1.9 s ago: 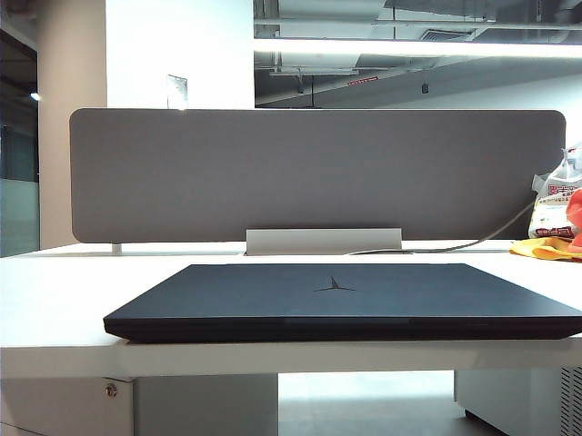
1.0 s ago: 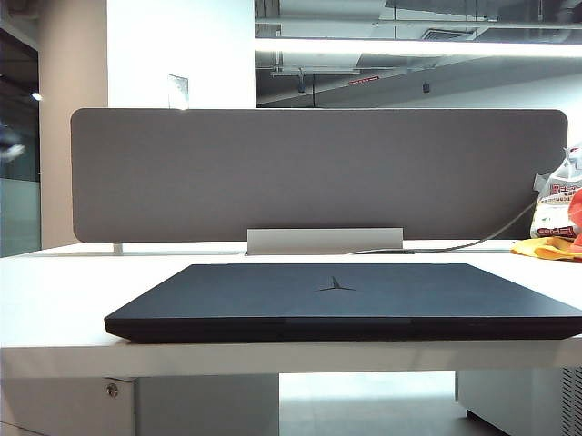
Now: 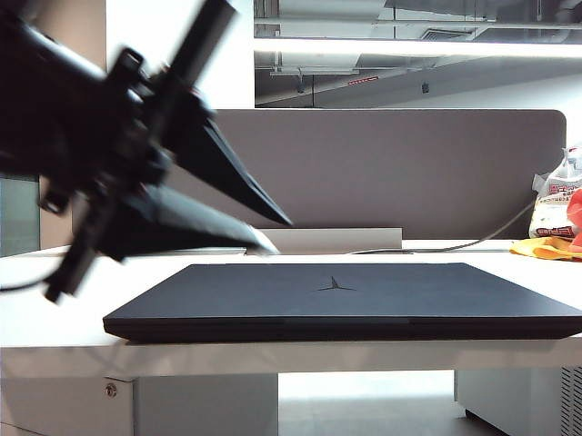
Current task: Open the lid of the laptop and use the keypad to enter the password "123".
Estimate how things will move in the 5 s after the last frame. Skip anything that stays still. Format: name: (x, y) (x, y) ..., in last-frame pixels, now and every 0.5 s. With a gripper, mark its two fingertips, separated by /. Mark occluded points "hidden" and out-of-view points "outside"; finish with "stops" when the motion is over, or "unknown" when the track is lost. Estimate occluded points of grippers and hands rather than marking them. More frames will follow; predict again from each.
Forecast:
robot's left gripper: (272, 241)/(286, 222) (328, 296)/(348, 257) (352, 302)/(369, 261) (367, 338)/(385, 277) (368, 340)/(385, 281) (362, 345)/(379, 290) (361, 330)/(370, 304) (361, 321)/(366, 310) (368, 262)/(369, 259) (383, 253)/(391, 212) (357, 330)/(367, 289)
robot's right gripper: outside (557, 113)/(557, 113) (528, 171)/(528, 171) (463, 174)/(463, 174) (557, 6)/(557, 6) outside outside outside outside stops

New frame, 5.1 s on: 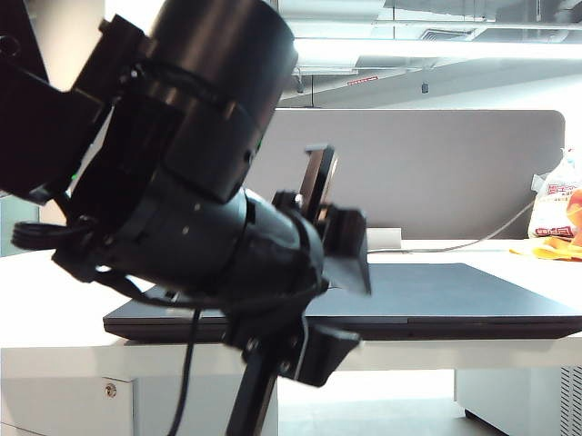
black laptop: (340, 303) (340, 303) (340, 303) (340, 302) (338, 274) (336, 228) (336, 236) (336, 229) (333, 214) stops
robot's left gripper: (354, 337)/(363, 296) (351, 337)/(360, 301) (367, 325)/(372, 308) (368, 305)/(371, 298) (363, 223)/(364, 222) (303, 115)/(303, 114) (309, 218)/(310, 218) (283, 195)/(284, 195) (250, 136)/(251, 136) (267, 156)/(267, 156) (270, 136)/(270, 136)

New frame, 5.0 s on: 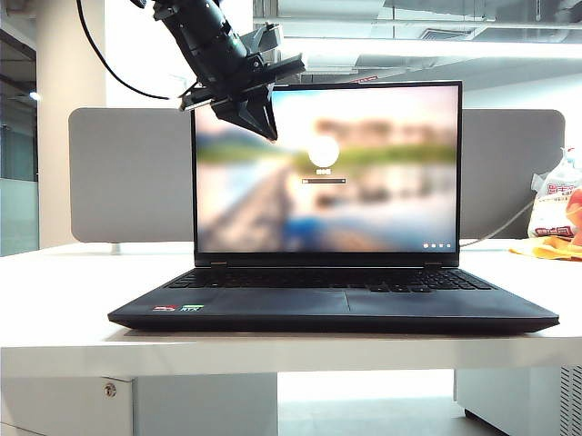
robot's left gripper: (270, 137)/(270, 136) (265, 133)/(266, 133) (268, 127)/(269, 127) (285, 126)/(286, 125) (287, 121)/(288, 121) (286, 104)/(286, 104) (281, 111)/(282, 111) (282, 54)/(282, 54) (240, 55)/(240, 55) outside outside
robot's right gripper: outside outside (549, 89)/(549, 89) (509, 38)/(509, 38) outside outside (432, 63)/(432, 63) (449, 108)/(449, 108) (443, 198)/(443, 198) (438, 262)/(438, 262) (436, 281)/(436, 281)

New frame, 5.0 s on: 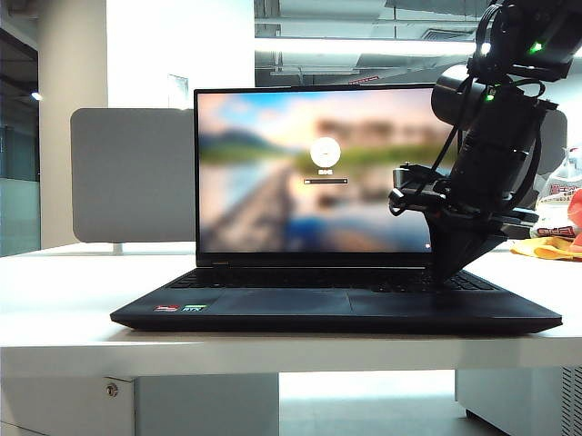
robot's right gripper: (435, 281)/(435, 281) (425, 285)/(425, 285) (446, 269)/(446, 269) (445, 283)/(445, 283) (452, 274)/(452, 274) (459, 282)/(459, 282) (457, 282)/(457, 282) (470, 136)/(470, 136) outside outside outside

